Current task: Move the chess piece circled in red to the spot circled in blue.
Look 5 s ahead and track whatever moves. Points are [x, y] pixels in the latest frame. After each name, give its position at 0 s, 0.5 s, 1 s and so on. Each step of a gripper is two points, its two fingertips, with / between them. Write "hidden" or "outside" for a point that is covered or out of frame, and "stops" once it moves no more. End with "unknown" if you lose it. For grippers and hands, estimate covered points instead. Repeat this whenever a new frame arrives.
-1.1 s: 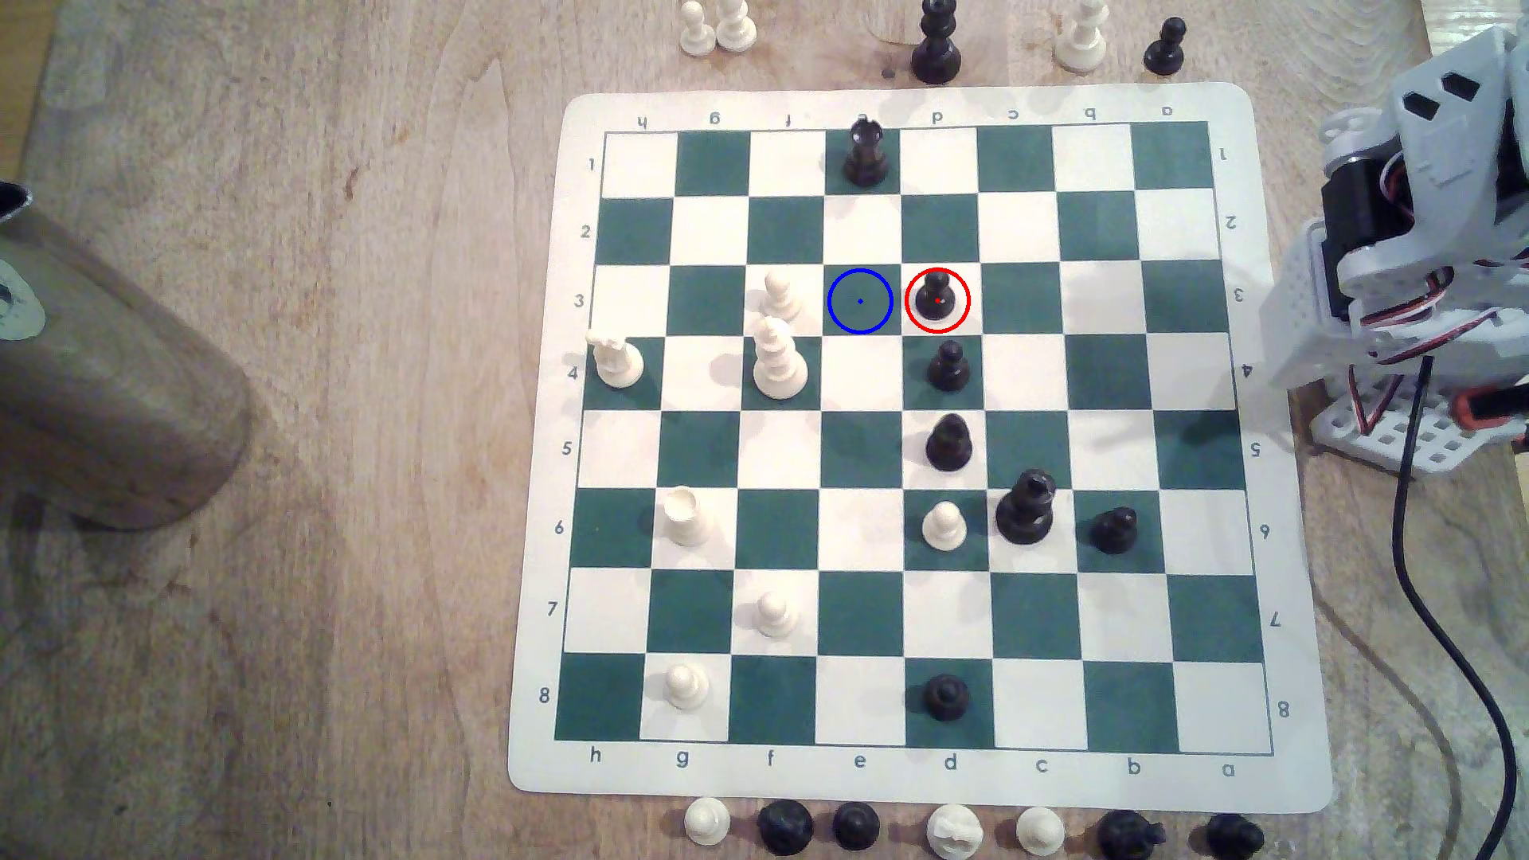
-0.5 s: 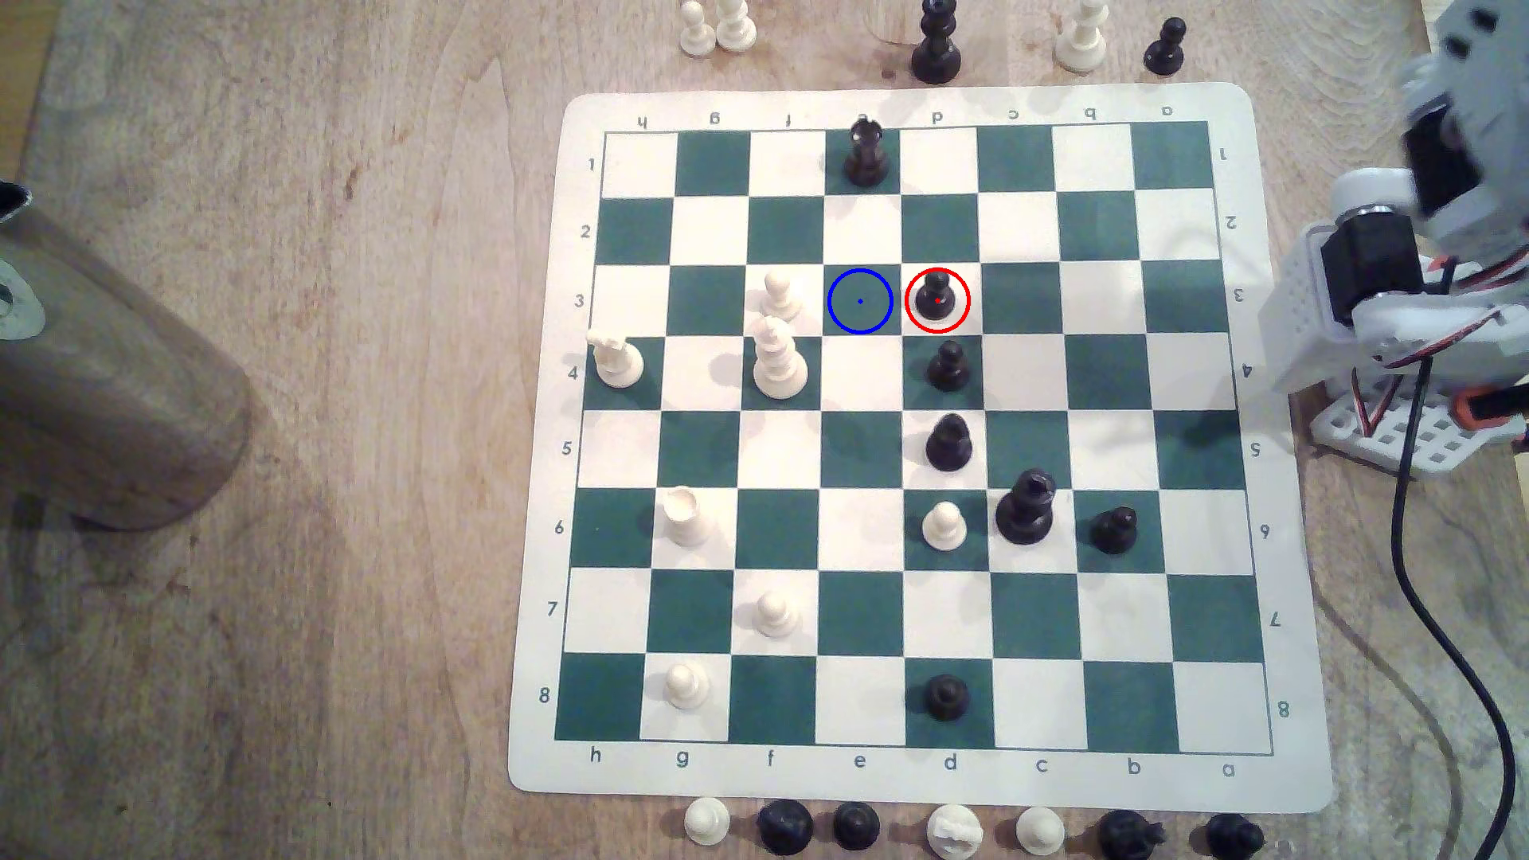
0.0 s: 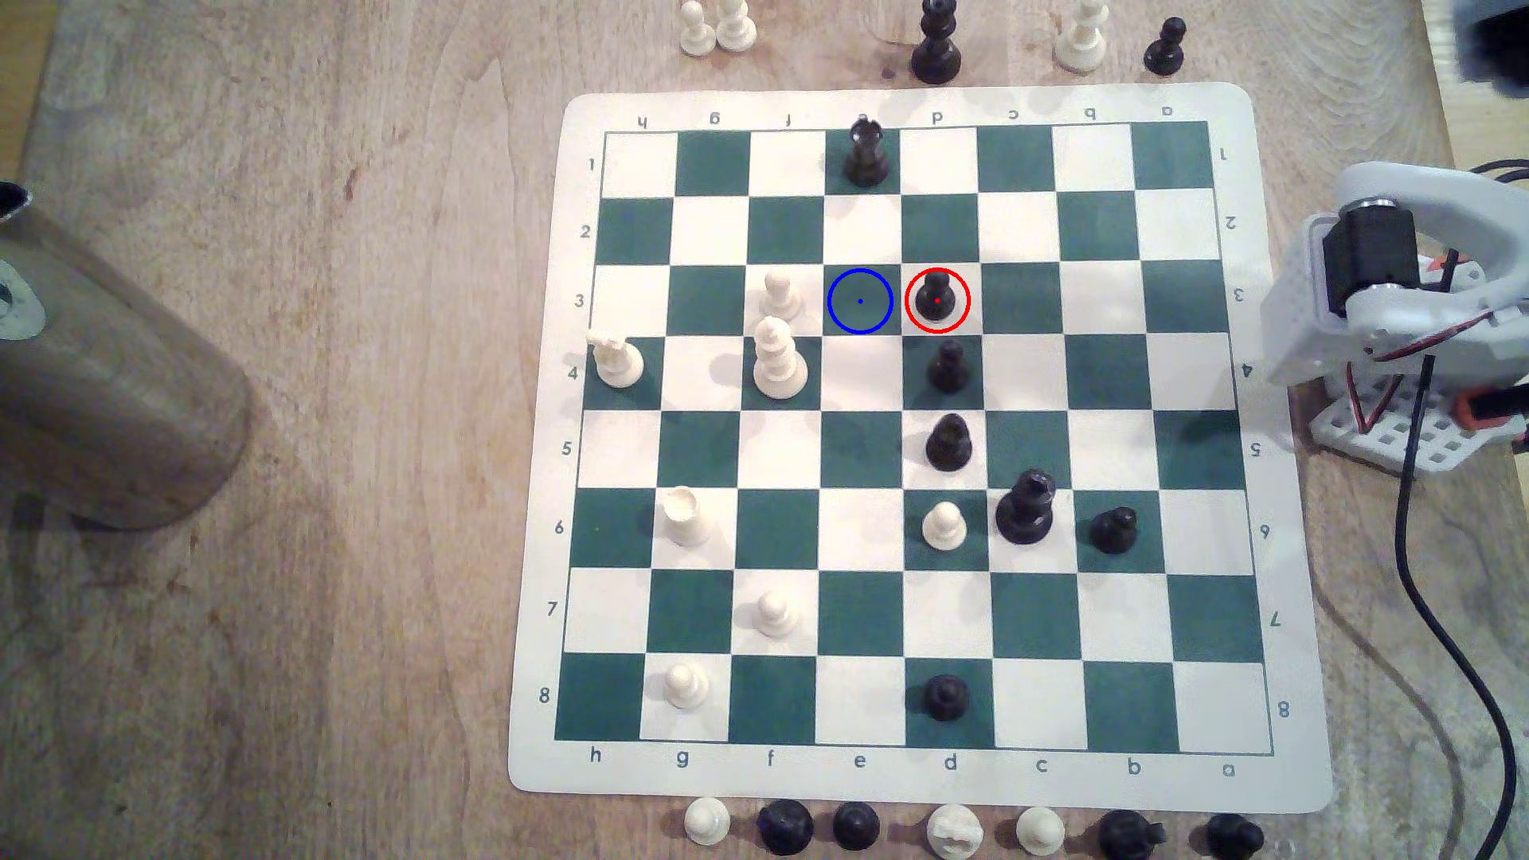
gripper: outside [1074, 94]/[1074, 90] [987, 194]/[988, 155] [1001, 260]/[1005, 223] [966, 295]/[971, 255] [928, 302]/[934, 267] [923, 293]/[930, 259] [918, 301]/[924, 270] [920, 303]/[924, 283] [925, 306]/[928, 292] [963, 297]/[965, 283]

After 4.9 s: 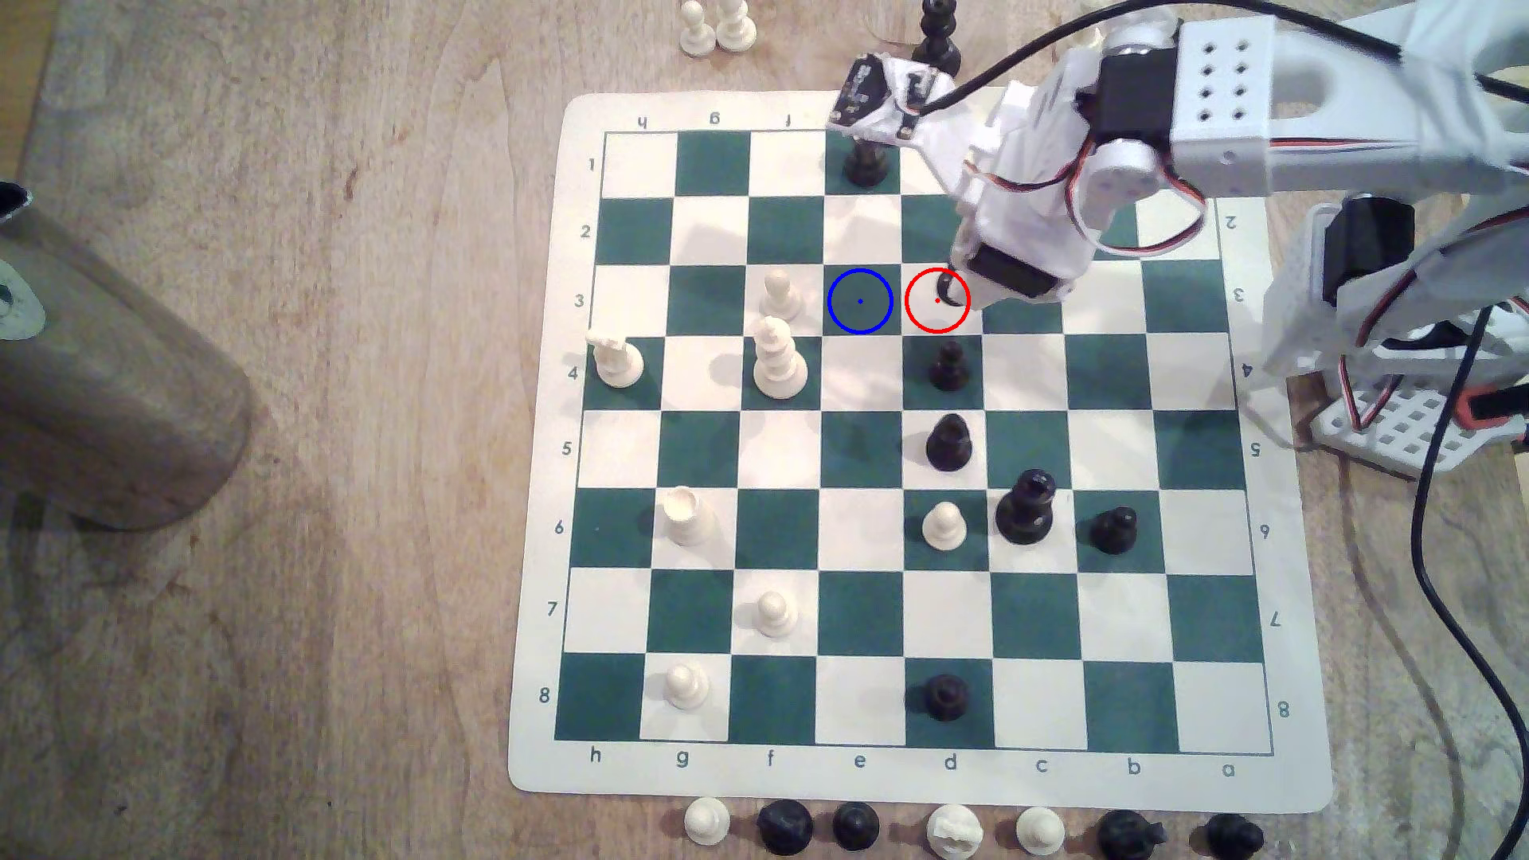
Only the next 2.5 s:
black rook: [956, 284] [913, 270] [872, 291] stops
gripper: [953, 298]/[955, 284] [909, 289]/[911, 275] [866, 315]/[867, 302] stops

